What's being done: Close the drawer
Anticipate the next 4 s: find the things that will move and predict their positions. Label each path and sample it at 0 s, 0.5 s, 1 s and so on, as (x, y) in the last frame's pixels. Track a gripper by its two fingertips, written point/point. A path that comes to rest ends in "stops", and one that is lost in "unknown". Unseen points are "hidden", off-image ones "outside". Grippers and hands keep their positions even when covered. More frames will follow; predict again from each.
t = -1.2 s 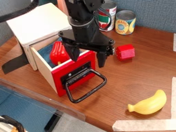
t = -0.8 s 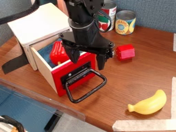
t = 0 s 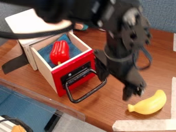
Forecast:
red-fronted wooden drawer with black handle: (64, 64) (64, 64) (63, 64) (61, 62) (57, 58) (51, 52) (47, 47) (45, 44) (43, 42)
red toy bell pepper: (60, 53) (60, 53) (59, 52) (57, 50) (53, 47) (48, 41) (44, 37) hidden hidden
black robot gripper: (102, 81)/(125, 100) (100, 93)/(120, 112) (97, 100)/(114, 120) (90, 100)/(106, 118) (83, 96)/(99, 113) (75, 88)/(91, 101) (68, 83)/(85, 93) (64, 79)/(81, 90) (59, 77)/(76, 87)

